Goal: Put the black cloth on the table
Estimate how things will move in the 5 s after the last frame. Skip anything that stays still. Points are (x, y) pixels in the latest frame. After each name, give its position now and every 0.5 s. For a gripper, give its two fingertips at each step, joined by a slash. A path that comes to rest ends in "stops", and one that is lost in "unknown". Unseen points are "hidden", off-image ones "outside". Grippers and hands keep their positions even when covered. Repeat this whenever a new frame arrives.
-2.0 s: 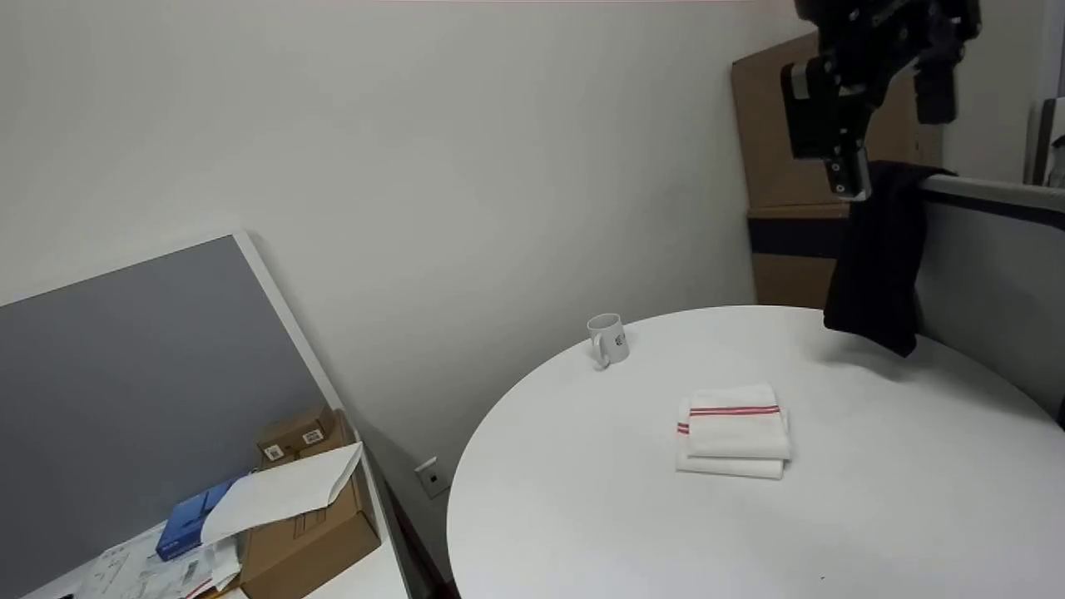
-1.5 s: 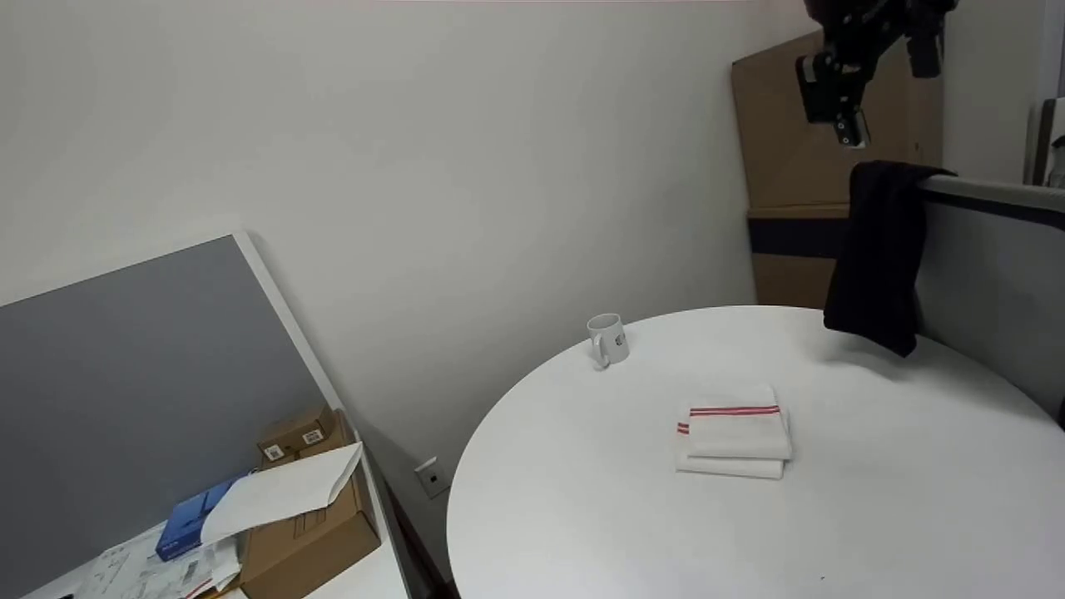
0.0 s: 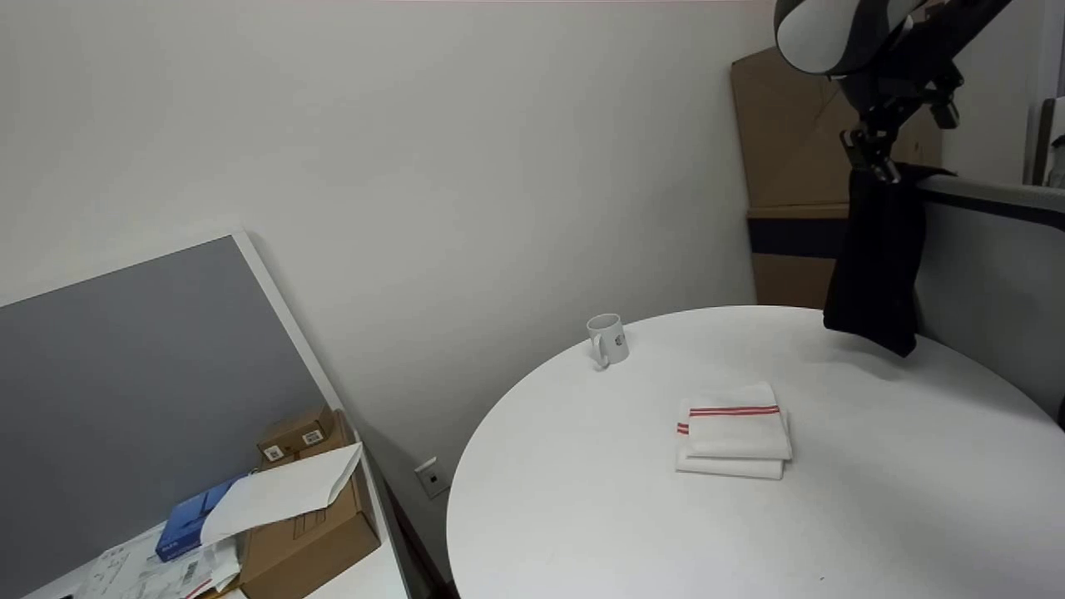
gripper: (948, 127)/(897, 177) (955, 143)/(907, 190) (942, 165)/(921, 184) (931, 172)/(922, 180) (920, 155)/(900, 172) (886, 142)/(884, 143) (901, 127)/(869, 156) (919, 129)/(869, 177) (921, 154)/(889, 185) (915, 171)/(910, 176) (911, 170)/(910, 171)

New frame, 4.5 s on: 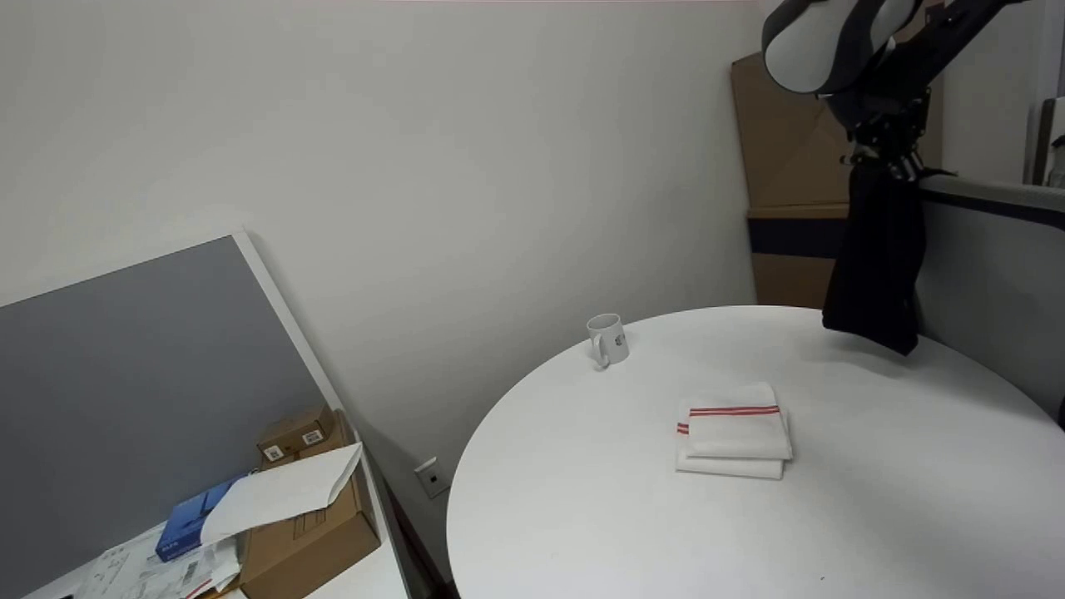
black cloth: (879, 253) (879, 253) (873, 208) (823, 189) (756, 181) (681, 213) (602, 271) (523, 329) (574, 386) (658, 443) (669, 466)
gripper: (915, 171)/(911, 176) (910, 168)/(909, 169) (869, 97)/(868, 98) outside outside outside outside outside (496, 32)/(495, 33) (555, 158)/(555, 159) (609, 213)/(609, 215)

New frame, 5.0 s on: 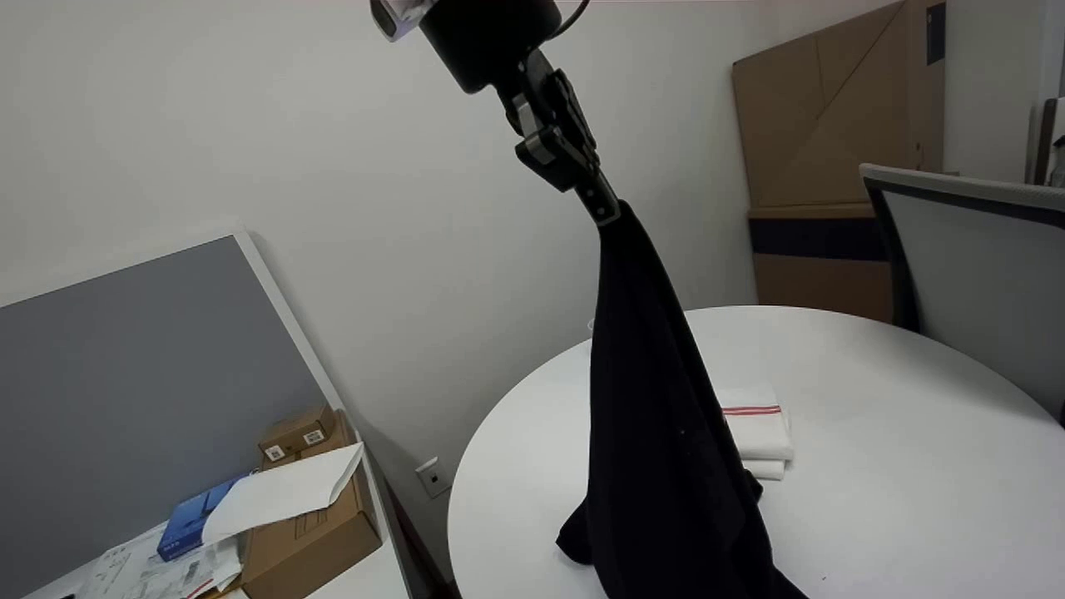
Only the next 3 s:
black cloth: (669, 466) (664, 471) (633, 521) (619, 545) (616, 553) stops
gripper: (609, 213)/(609, 215) (608, 230)/(608, 231) (445, 269)/(442, 279) (366, 240)/(341, 285) (427, 187)/(382, 237) (623, 161)/(573, 205) (723, 209)/(663, 245)

